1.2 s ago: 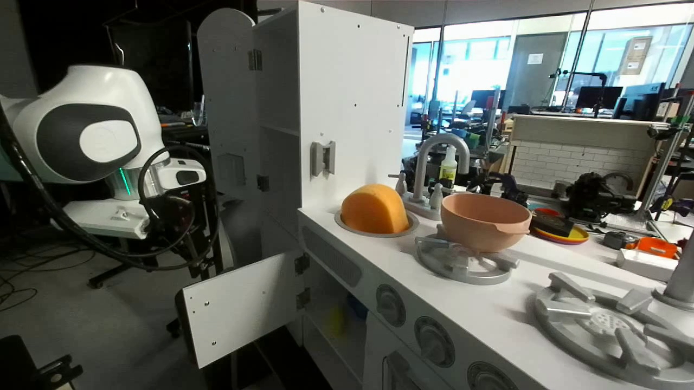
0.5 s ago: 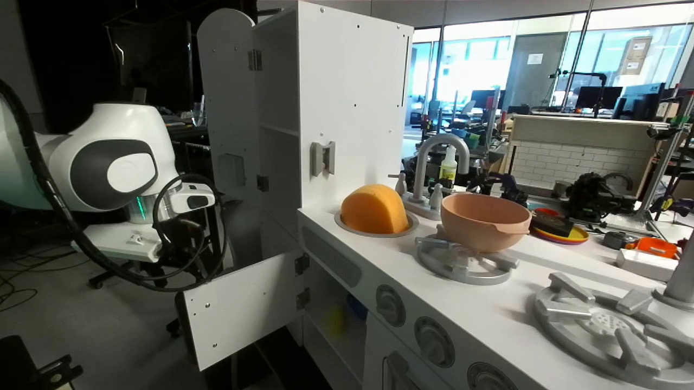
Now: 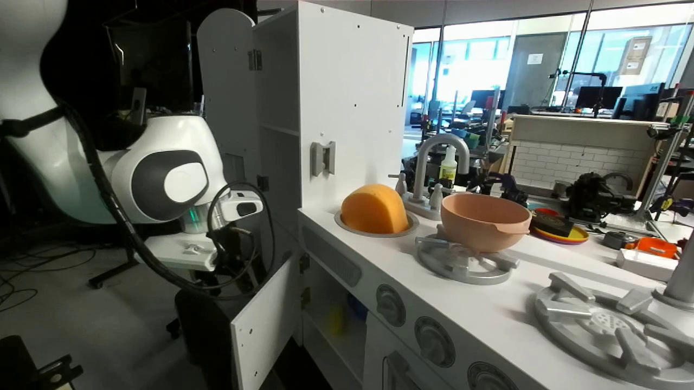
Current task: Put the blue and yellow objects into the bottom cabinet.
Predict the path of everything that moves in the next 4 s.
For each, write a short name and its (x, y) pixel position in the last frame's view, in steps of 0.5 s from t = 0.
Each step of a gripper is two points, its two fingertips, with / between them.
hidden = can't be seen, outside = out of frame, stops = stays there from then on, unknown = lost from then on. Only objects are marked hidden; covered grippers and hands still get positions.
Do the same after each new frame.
white rectangular cabinet door: (268, 322) (323, 327) (333, 319) stops
gripper: (255, 300)/(218, 295) (315, 304)/(278, 298) (330, 310)/(294, 302) (337, 314)/(302, 302) (336, 318)/(300, 304) (311, 291)/(272, 279) (271, 246)/(222, 241) (185, 202)/(112, 198) outside

